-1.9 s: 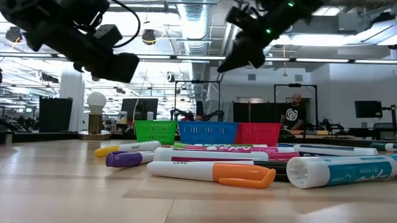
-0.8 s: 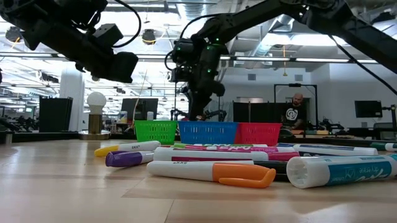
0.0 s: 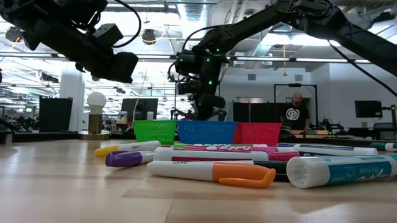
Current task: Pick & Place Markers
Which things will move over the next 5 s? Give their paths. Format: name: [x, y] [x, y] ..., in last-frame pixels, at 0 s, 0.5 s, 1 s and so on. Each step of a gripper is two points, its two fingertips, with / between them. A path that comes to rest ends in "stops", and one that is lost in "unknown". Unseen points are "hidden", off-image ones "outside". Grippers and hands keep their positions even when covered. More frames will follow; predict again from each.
blue dry-erase marker: [328, 151] [328, 151] [328, 151] [328, 151] [328, 151] [328, 151] [328, 151] [331, 152] [333, 152] [326, 142] [307, 131]
robot's left gripper: [131, 81]/[132, 81] [131, 81]/[132, 81] [130, 90]/[130, 90] [140, 95]/[140, 95] [156, 88]/[156, 88] [154, 83]/[154, 83] [159, 90]/[157, 86] stops
robot's right gripper: [197, 128]/[197, 128] [195, 128]/[195, 128] [189, 63]/[189, 63] [238, 40]/[238, 40] [278, 53]/[278, 53] [293, 97]/[295, 99] [289, 104]/[293, 108] [299, 138]/[303, 138] [307, 169]/[310, 166] [305, 163]/[306, 161] [287, 106]/[288, 103]

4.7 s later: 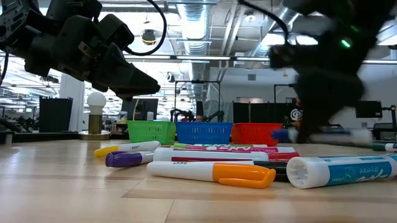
blue dry-erase marker: [321, 136] [298, 127] [275, 118] [252, 109] hidden hidden hidden hidden hidden hidden hidden
robot's left gripper: [160, 90]/[156, 86] [160, 90]/[156, 86] [160, 91]/[156, 86] [158, 97]/[154, 93] [157, 97]/[153, 93] [157, 97]/[153, 93] [157, 97]/[153, 93] [155, 97]/[150, 93] [157, 98]/[153, 94] stops
robot's right gripper: [300, 141]/[300, 140] [266, 87]/[268, 84] [249, 99]/[251, 97] [243, 113]/[246, 112] [243, 113]/[246, 112] [244, 114]/[248, 113] [286, 103]/[288, 101] [322, 74]/[325, 75] [362, 101]/[366, 101] [375, 122]/[375, 120] [380, 135]/[380, 133]

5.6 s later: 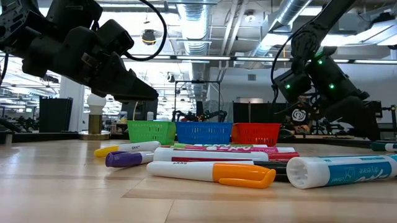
dark green dry-erase marker: [392, 147] [393, 147] [393, 147] [387, 143] [370, 133] [353, 122] [323, 101] [284, 68] [260, 52] [251, 52] [246, 54]
robot's right gripper: [378, 141]/[380, 137] [381, 143]/[383, 138] outside outside [365, 150]/[367, 149] [347, 136]/[349, 136] [312, 103]/[314, 103] [272, 65]/[274, 66] [250, 46]/[251, 48] [241, 47]/[243, 49] [239, 48]/[241, 49]

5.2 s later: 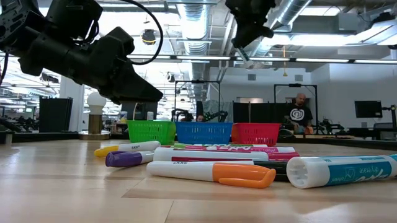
dark green dry-erase marker: [244, 55] [246, 77] [249, 99] [251, 117] hidden hidden hidden hidden hidden hidden hidden
robot's right gripper: [236, 48]/[238, 50] [236, 90]/[239, 91] [239, 113]/[242, 113] [239, 112]/[243, 112] [240, 112]/[247, 112] [252, 111]/[256, 111] [250, 81]/[252, 82] [264, 14]/[259, 22] outside [333, 25]/[313, 39] [383, 95]/[348, 103]

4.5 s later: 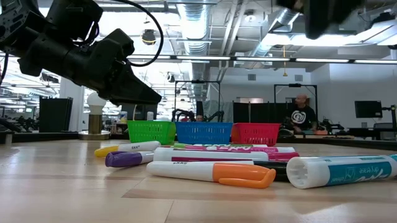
teal dry-erase marker: [352, 170] [352, 170] [352, 170] [352, 170] [360, 170] [371, 170] [369, 168] [373, 144] [368, 79] [319, 33] [261, 66]
robot's left gripper: [160, 103]/[160, 101] [160, 103]/[160, 101] [160, 103]/[160, 101] [163, 100]/[163, 98] [165, 98]/[167, 96] stops
robot's right gripper: [333, 25]/[313, 39] [383, 95]/[348, 103] [372, 96]/[340, 103] [347, 85]/[319, 96] [364, 131]/[334, 134] outside/[373, 174] outside/[383, 188] outside/[388, 172] outside [347, 35]/[333, 45] [236, 80]/[236, 81]

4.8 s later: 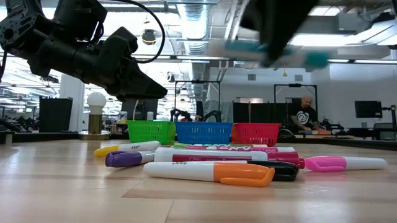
teal dry-erase marker: [268, 55] [249, 84] [242, 100] [244, 108] [250, 113] [256, 118] hidden hidden hidden hidden hidden
robot's left gripper: [166, 96]/[166, 94] [164, 95]/[164, 92] [155, 95]/[153, 92] [143, 115]/[140, 112] [139, 115]/[136, 111] [139, 114]/[136, 110] [139, 114]/[136, 110] [139, 114]/[136, 111] [139, 115]/[135, 111] [135, 115]/[131, 111] [140, 111]/[136, 106]
robot's right gripper: [270, 61]/[265, 65] [238, 96]/[238, 96] [247, 106]/[248, 106] [241, 110]/[244, 110] [244, 111]/[247, 111] [259, 123]/[261, 122] [251, 123]/[254, 122] [251, 124]/[257, 122] [247, 97]/[253, 97] [264, 55]/[268, 59] [291, 55]/[287, 66]

